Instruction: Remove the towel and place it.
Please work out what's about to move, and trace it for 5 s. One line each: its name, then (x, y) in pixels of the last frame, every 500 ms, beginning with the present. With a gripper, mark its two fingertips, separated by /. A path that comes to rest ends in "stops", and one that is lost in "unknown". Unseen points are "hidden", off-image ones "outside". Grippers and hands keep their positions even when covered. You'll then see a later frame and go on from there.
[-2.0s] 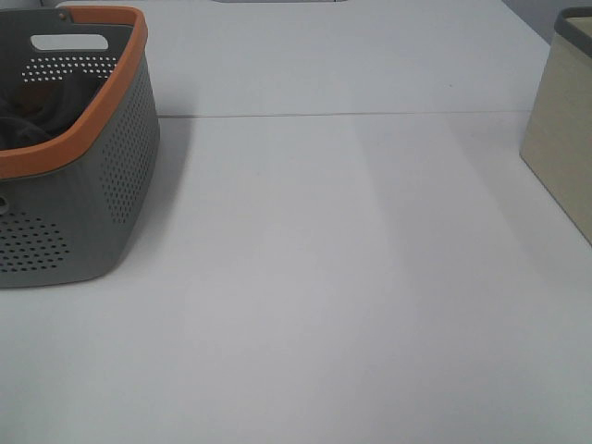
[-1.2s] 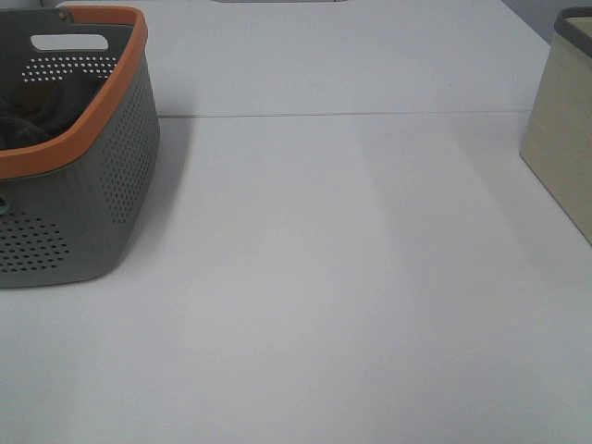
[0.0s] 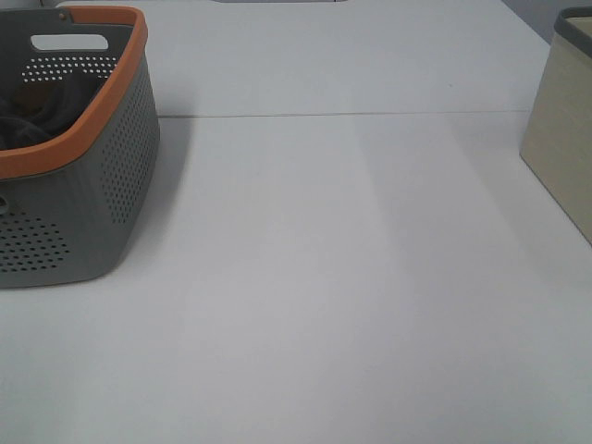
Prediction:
left gripper: outside outside outside outside outside outside outside (0, 93)/(10, 89) (5, 121)/(33, 115) (10, 126)/(30, 121) (14, 121)/(21, 119)

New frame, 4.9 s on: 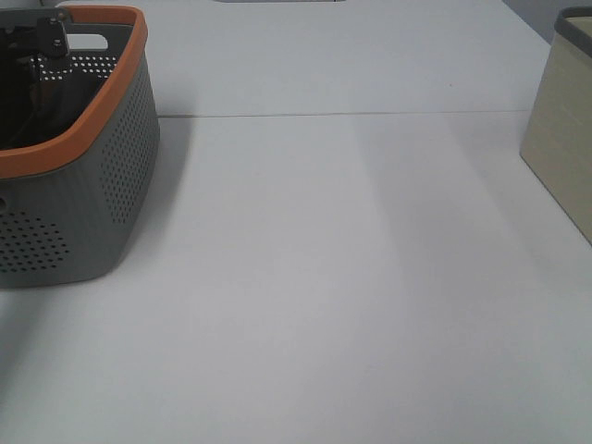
dark grey towel: (48, 113) (48, 113) (48, 113) (48, 113) (48, 113) (48, 113) (48, 113) (39, 100) (31, 87) (59, 71) (92, 54)
left gripper: (17, 126)/(24, 124) (7, 110)/(14, 108) (0, 118)/(9, 115) (7, 124)/(17, 120) (14, 130)/(26, 126) (20, 135)/(33, 131) (20, 132)/(27, 130) outside outside outside outside

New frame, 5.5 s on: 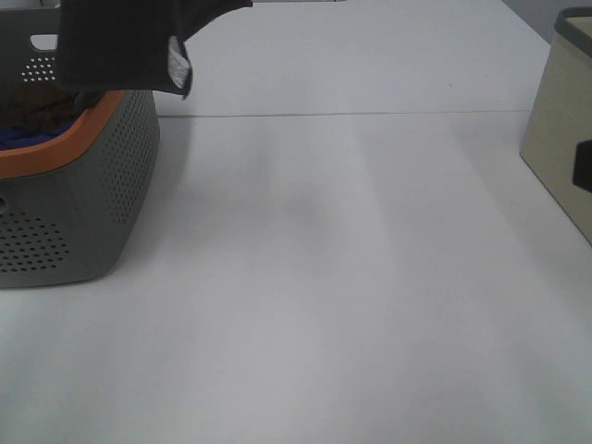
dark grey towel: (128, 37) (192, 63) (257, 89) (323, 101) (319, 105) (327, 94) (357, 98) (334, 103) (366, 122) (385, 110) (383, 86)
right gripper: (574, 172)/(576, 155) (508, 148)/(510, 133) (442, 123)/(444, 110) (414, 87)/(417, 73) (390, 99)/(393, 86) (338, 150)/(340, 137) (324, 112)/(333, 98) (338, 121)/(342, 110) (382, 170)/(380, 161) (477, 90)/(475, 83) outside

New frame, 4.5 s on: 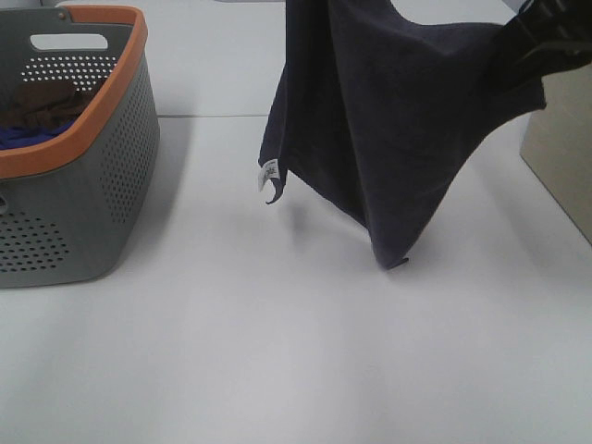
dark grey towel: (387, 109) (383, 85) (353, 71) (327, 58) (330, 69) (350, 122) (355, 149) (359, 176) (363, 198) (366, 211) (365, 213)
left gripper: outside outside outside outside outside (254, 109)/(261, 108) (236, 165)/(243, 164) (229, 219)/(236, 220) (233, 252)/(240, 253) stops
right gripper: (483, 85)/(481, 78) outside outside outside outside (441, 120)/(448, 122) (454, 164)/(460, 165) (468, 211)/(475, 211) (472, 252)/(488, 251) (453, 256)/(492, 249) (460, 230)/(502, 221)

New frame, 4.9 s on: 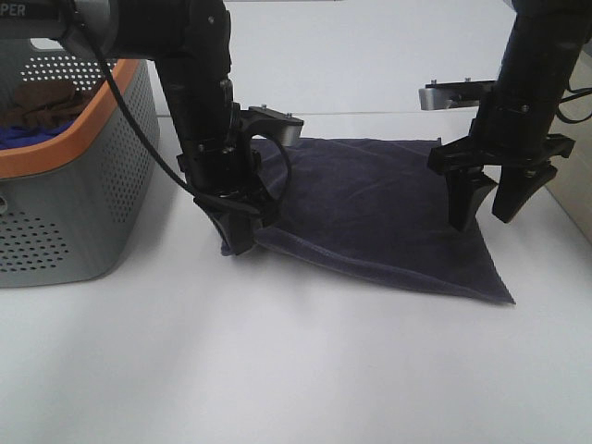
dark grey towel: (366, 211) (356, 225) stops
left gripper: (233, 252)/(240, 253) (207, 265)/(240, 281) (202, 243)/(244, 264) (184, 162)/(238, 176) (106, 72)/(170, 87) outside outside outside outside outside outside
right gripper: (460, 230)/(501, 221) (459, 227)/(504, 219) (465, 180)/(516, 175) (485, 118)/(541, 118) (531, 73)/(584, 69) outside outside outside outside outside outside

